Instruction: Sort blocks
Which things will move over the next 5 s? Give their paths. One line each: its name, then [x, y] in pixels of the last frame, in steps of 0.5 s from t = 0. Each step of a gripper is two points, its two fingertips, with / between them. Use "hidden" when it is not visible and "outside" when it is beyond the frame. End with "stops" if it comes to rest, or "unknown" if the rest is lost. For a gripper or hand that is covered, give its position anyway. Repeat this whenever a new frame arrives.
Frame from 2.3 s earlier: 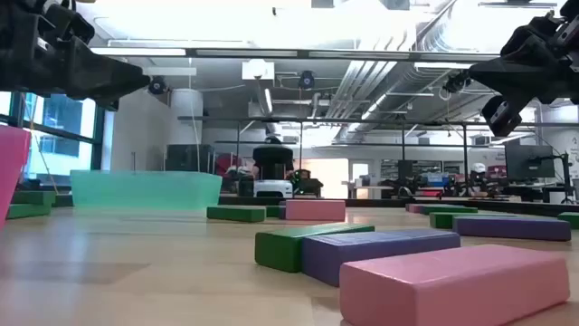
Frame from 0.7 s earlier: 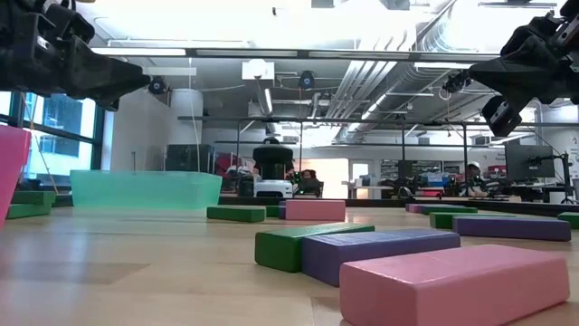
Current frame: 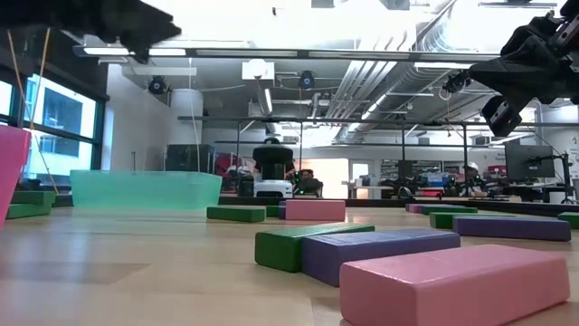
robot's left gripper: [184, 34]/[177, 24] [215, 110]/[213, 104] [307, 133]/[305, 129] [322, 190]/[323, 196] [322, 201]/[324, 205] [324, 185]/[325, 189] [317, 192]/[319, 198] [312, 213]/[312, 216] [307, 130]/[308, 130] [186, 146]/[188, 147] [165, 175]/[169, 176]

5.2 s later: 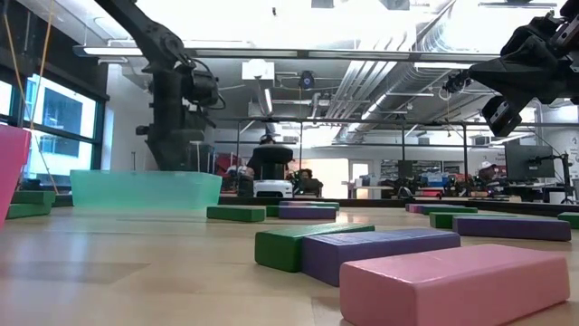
green block: [470, 221] [470, 221] [470, 221] [470, 221] [470, 221] [470, 221] [467, 221] [457, 220] [448, 219] [442, 218] hidden
robot's left gripper: [165, 173]/[172, 174] [212, 115]/[222, 112] [246, 7]/outside outside outside outside outside outside outside outside outside
robot's right gripper: [470, 75]/[470, 75] [470, 75]/[470, 75] [470, 75]/[470, 75] [458, 79]/[458, 79] [460, 24]/[460, 24] [460, 119]/[460, 124] [452, 194]/[442, 198] [431, 203]/[426, 201] [446, 227]/[439, 225] [447, 201]/[447, 201] outside

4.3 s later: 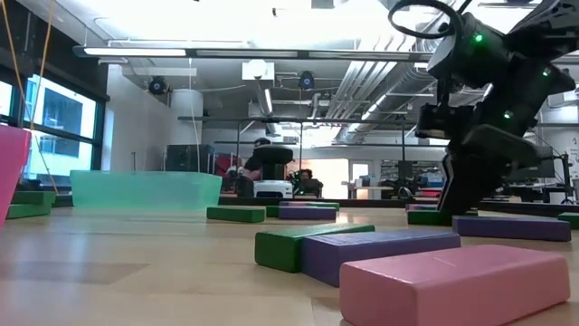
robot's left gripper: outside outside outside outside outside outside outside outside [299, 131]/[348, 71] [365, 12]/outside [322, 60]/[364, 0]
robot's right gripper: [452, 241]/[450, 239] [452, 58]/[449, 66] outside outside outside outside/[567, 3] outside/[545, 8] [469, 2]/[475, 22] outside outside outside

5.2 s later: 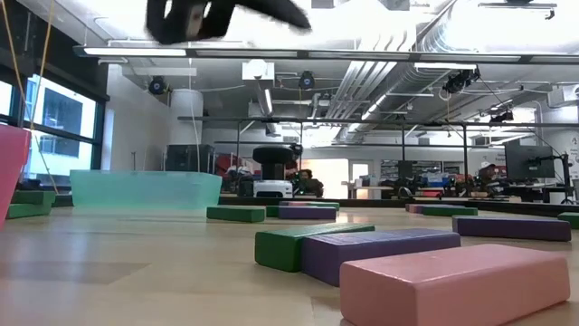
purple block: [379, 254] [379, 254] [379, 254] [381, 254] [385, 244] [262, 101] hidden hidden hidden hidden hidden
green block: [312, 246] [312, 246] [312, 246] [312, 246] [275, 231] [249, 221] stops
robot's left gripper: [316, 15]/outside [438, 141]/[500, 112] [401, 202]/[444, 200] [416, 203]/[457, 206] [397, 244]/[434, 257] [356, 153]/[361, 152] outside outside outside outside outside

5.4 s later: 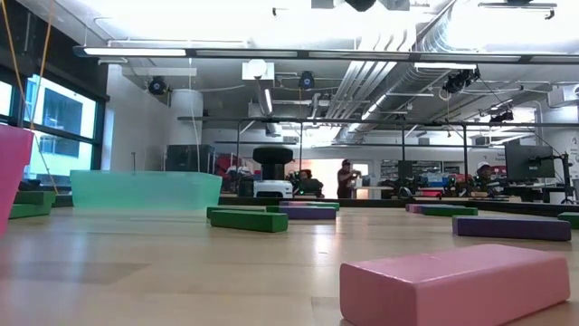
pink block: [452, 288] [382, 208] [311, 128] hidden hidden hidden hidden hidden [190, 101] hidden hidden
robot's left gripper: outside outside outside outside outside outside outside outside [187, 117]/[191, 116] [158, 177]/[161, 177] [137, 190]/[140, 192]
robot's right gripper: outside [494, 275]/[376, 247] [363, 225]/[358, 227] outside outside outside outside outside outside outside outside

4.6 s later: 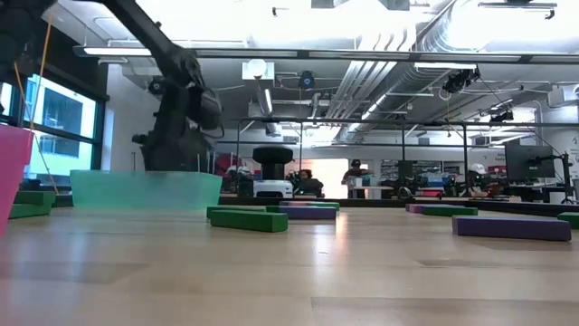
green block: [573, 221] [573, 221] [573, 221] [573, 221] [573, 221] [573, 220] [563, 221] [543, 90] hidden hidden hidden
robot's left gripper: [151, 183]/[154, 184] [136, 191]/[140, 193] [149, 183]/[155, 184] [183, 100]/[191, 95] [199, 56]/[205, 47] [200, 58]/[205, 51] [201, 61]/[207, 55] [202, 59]/[208, 52] [203, 59]/[208, 52] [210, 54]/[215, 46] [210, 54]/[215, 46]
robot's right gripper: outside outside outside [377, 42]/[378, 53] [534, 166]/[509, 175] outside/[530, 212] outside/[542, 230] [484, 125]/[481, 127] outside outside outside

